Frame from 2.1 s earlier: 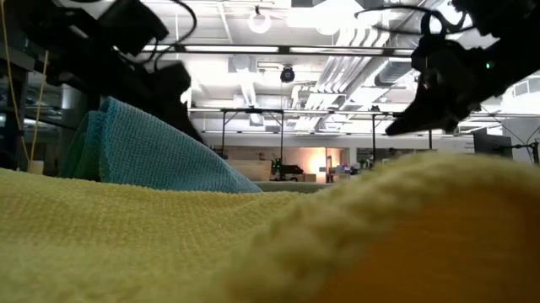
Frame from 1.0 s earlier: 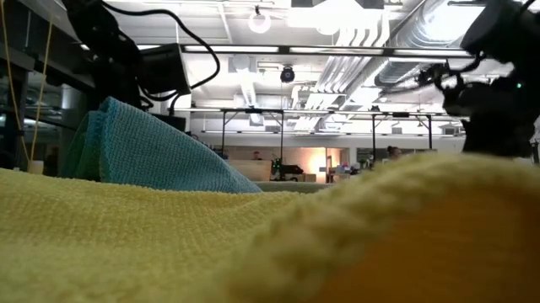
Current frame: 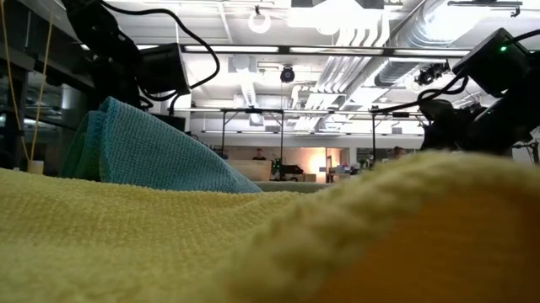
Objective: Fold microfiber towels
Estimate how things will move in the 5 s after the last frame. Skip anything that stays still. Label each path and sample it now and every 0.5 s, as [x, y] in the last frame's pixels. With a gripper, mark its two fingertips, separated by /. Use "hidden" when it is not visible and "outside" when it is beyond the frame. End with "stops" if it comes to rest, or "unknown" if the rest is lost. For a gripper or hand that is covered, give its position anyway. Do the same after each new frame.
pale green towel: [314, 187] [314, 187] [316, 186] [324, 181] [327, 172] [312, 168] [303, 166] [295, 164] stops
robot's left gripper: [148, 199]/[148, 199] [149, 198]/[149, 198] [163, 194]/[163, 194] [200, 159]/[200, 159] [228, 156]/[228, 157] [229, 200]/[229, 200] [237, 194]/[237, 194] [223, 190]/[223, 190] [199, 113]/[199, 113] [191, 150]/[191, 150] [214, 177]/[214, 177]
robot's right gripper: [411, 179]/[434, 203] [391, 185]/[415, 203] [414, 201]/[415, 201] [479, 179]/[479, 179] [429, 127]/[429, 127] [378, 118]/[378, 118] [339, 111]/[339, 111] [322, 120]/[322, 120] [322, 124]/[322, 124] stops

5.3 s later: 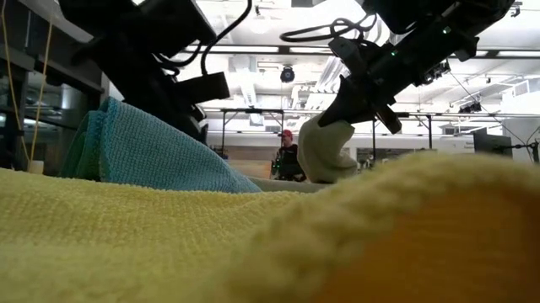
robot's left gripper: [221, 181]/[221, 181] [215, 180]/[215, 180] [214, 179]/[214, 179] [214, 175]/[214, 175] [228, 164]/[228, 164] [227, 153]/[227, 153] [209, 151]/[209, 151] [255, 144]/[255, 144] [278, 162]/[278, 162] [253, 192]/[253, 192] [246, 193]/[246, 193]
robot's right gripper: [323, 125]/[323, 125] [323, 125]/[323, 125] [323, 124]/[323, 124] [324, 122]/[324, 122] [326, 115]/[326, 115] [324, 116]/[324, 116] [322, 117]/[322, 117] [322, 118]/[322, 118] [321, 119]/[321, 119] [333, 129]/[333, 129] [352, 134]/[352, 134]

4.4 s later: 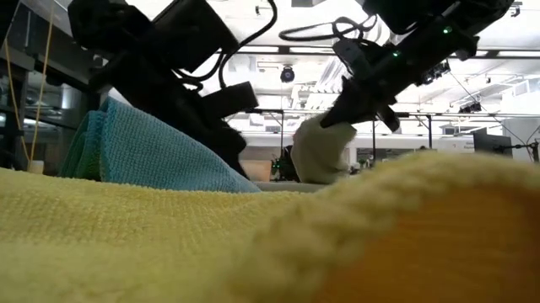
pale green towel: [295, 165] [301, 165] [302, 165] [299, 163] [296, 162] [294, 161] [291, 159] [278, 164] [262, 167] [255, 171] [254, 173]
blue towel: [150, 154] [157, 159] [161, 162] stops
robot's left gripper: [257, 195]/[257, 195] [246, 193]/[246, 193] [248, 172]/[248, 172] [199, 143]/[199, 143] [194, 175]/[194, 175] [180, 186]/[180, 186] [178, 194]/[178, 194] [198, 183]/[198, 183] [201, 182]/[201, 182] [200, 182]/[200, 182] [195, 163]/[195, 163]
robot's right gripper: [325, 125]/[325, 126] [351, 134]/[351, 134] [338, 107]/[338, 107] [330, 97]/[330, 97] [330, 98]/[330, 98] [331, 99]/[331, 99] [330, 96]/[330, 96] [303, 104]/[303, 104] [253, 121]/[253, 121] [227, 146]/[227, 146] [226, 122]/[239, 131]

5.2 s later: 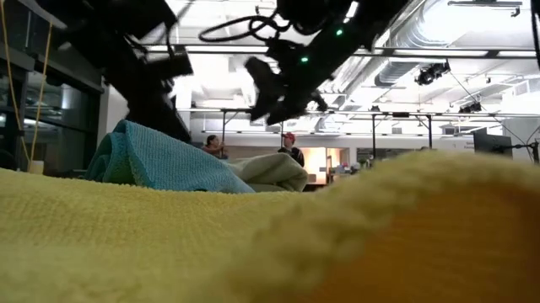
robot's left gripper: [191, 140]/[191, 140] [215, 103]/[215, 103] [239, 130]/[239, 130] [242, 98]/[242, 98] [247, 128]/[247, 128] [240, 176]/[240, 176] [238, 198]/[238, 198] [227, 170]/[227, 170] [214, 98]/[214, 98] [208, 68]/[208, 68] [207, 70]/[207, 70]
robot's right gripper: [253, 118]/[267, 122] [314, 121]/[323, 128] [310, 119]/[315, 124] [306, 118]/[306, 118] [298, 136]/[298, 136] [272, 145]/[272, 145] [297, 194]/[297, 194] [305, 184]/[305, 184] [327, 125]/[327, 125] [326, 163]/[342, 177] [305, 183]/[326, 201]

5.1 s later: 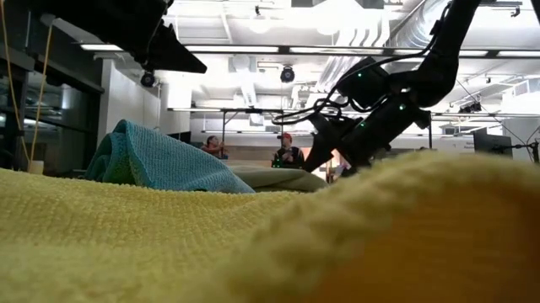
pale green towel: [261, 180] [261, 180] [261, 180] [261, 180] [261, 180] [261, 180] [262, 176] [267, 165] [268, 157] [256, 157] [244, 157]
robot's left gripper: [207, 70]/[207, 70] [207, 70]/[207, 70] [207, 70]/[207, 70] [203, 77]/[204, 76] [179, 66]/[186, 60] [142, 55]/[149, 46] [143, 53]/[149, 43] [147, 41]/[152, 30] stops
robot's right gripper: [303, 182]/[324, 200] [302, 180]/[322, 198] [302, 180]/[323, 198] [302, 180]/[323, 198] [302, 180]/[324, 198] [302, 180]/[324, 198] [314, 189]/[325, 197] [317, 181]/[317, 181] [294, 118]/[294, 118] [254, 122]/[254, 122] [248, 132]/[248, 132]

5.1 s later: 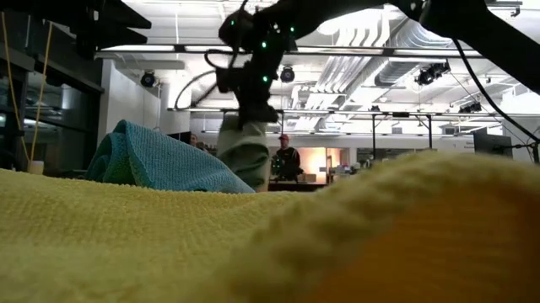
robot's left gripper: [148, 40]/[152, 27] [149, 40]/[152, 27] [149, 40]/[152, 27] [149, 40]/[152, 27] [149, 40]/[152, 28] [153, 31]/[156, 19] [203, 8]/outside [220, 8]/outside [255, 12]/outside [183, 96]/[124, 103] [202, 143]/[127, 178]
robot's right gripper: [244, 125]/[244, 125] [248, 124]/[248, 124] [248, 151]/[248, 151] [245, 149]/[244, 140] [276, 115]/[278, 109] [329, 92]/[334, 91] [353, 44]/[351, 54] stops

